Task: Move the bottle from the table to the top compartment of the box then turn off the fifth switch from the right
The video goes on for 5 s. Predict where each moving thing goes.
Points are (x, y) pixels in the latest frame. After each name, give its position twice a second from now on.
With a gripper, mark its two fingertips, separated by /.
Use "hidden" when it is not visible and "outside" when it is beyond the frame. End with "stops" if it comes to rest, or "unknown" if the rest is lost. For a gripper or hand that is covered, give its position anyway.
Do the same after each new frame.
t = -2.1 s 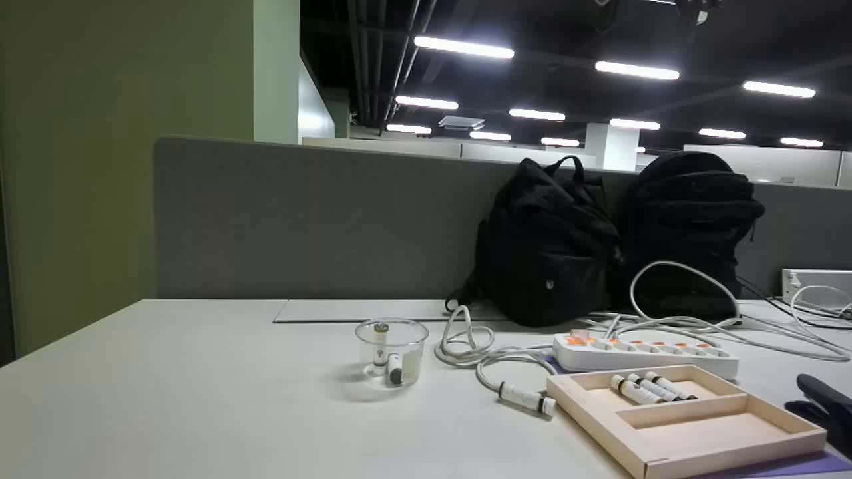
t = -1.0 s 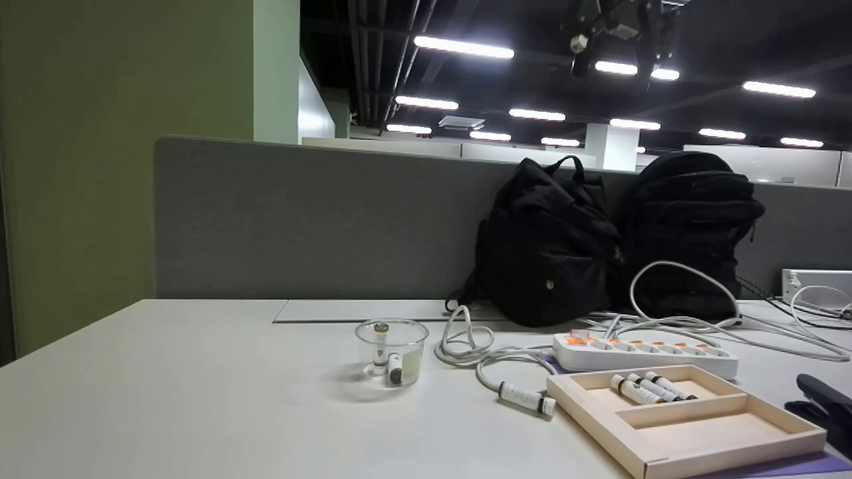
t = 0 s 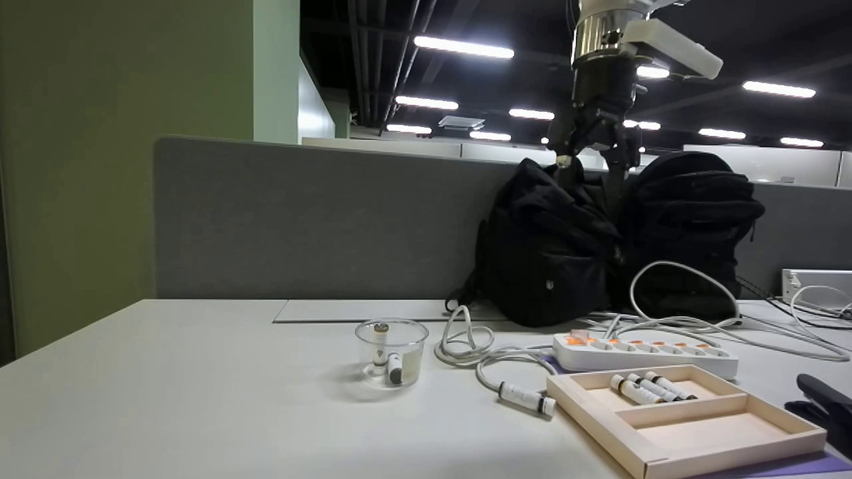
small white bottle with black bands: (527, 399) (527, 399) (527, 399) (527, 399) (527, 399) (530, 397) (531, 371) (546, 300) (601, 286) (616, 314) (632, 343)
gripper: (610, 196)/(568, 188) (603, 254)/(575, 259) (573, 316)/(556, 330) (557, 349)/(547, 369) (527, 371)/(520, 391) (513, 393)/(510, 401) (519, 374)/(514, 379) (531, 285)/(524, 284) (601, 289)/(590, 287) (617, 329)/(605, 328) (629, 348)/(616, 347)

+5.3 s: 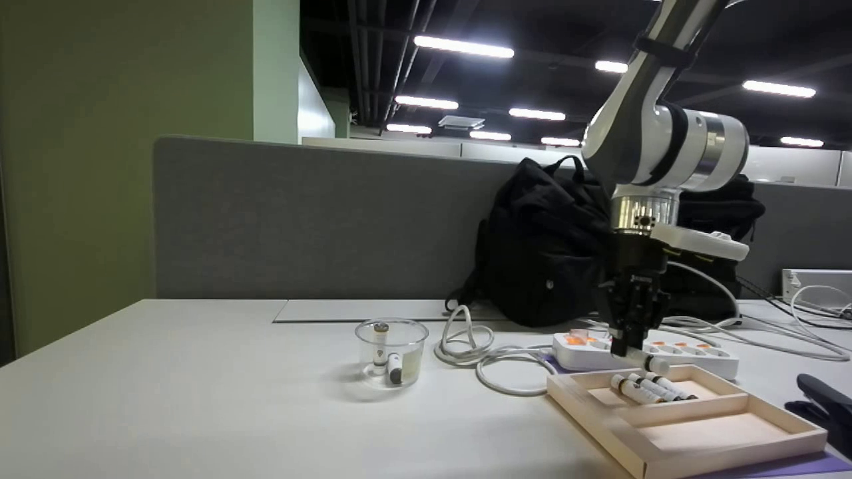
small white bottle with black bands: (640, 358) (638, 373) (630, 383) (616, 390) stops
gripper: (632, 354)/(620, 354) (631, 365)/(620, 366) (621, 374)/(610, 376) (614, 375)/(600, 377) (618, 333)/(584, 335) (675, 282)/(652, 284) (691, 276)/(677, 277) (671, 274)/(668, 274) (621, 292)/(620, 292) (626, 320)/(625, 320) (621, 331)/(620, 331)

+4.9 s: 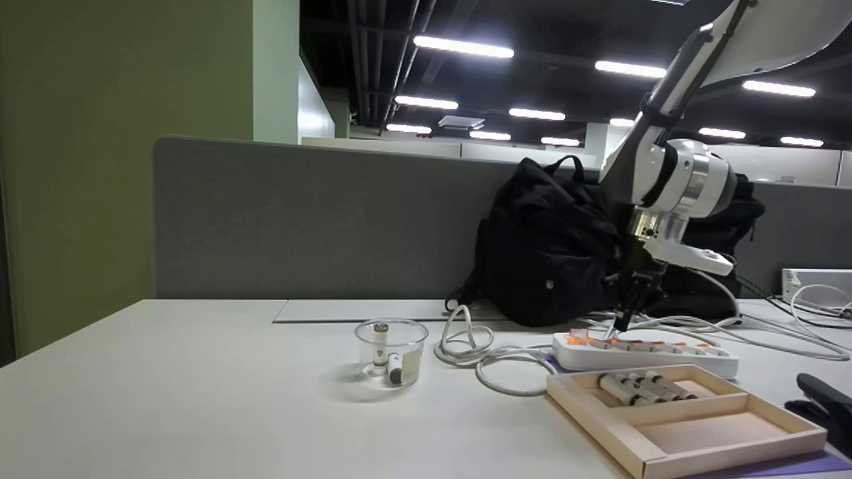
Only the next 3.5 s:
gripper: (621, 329)/(621, 329) (618, 339)/(618, 339) (612, 337)/(612, 337) (612, 337)/(611, 337) (610, 338)/(610, 338) (608, 337)/(608, 337) (595, 305)/(594, 305) (615, 244)/(598, 245)

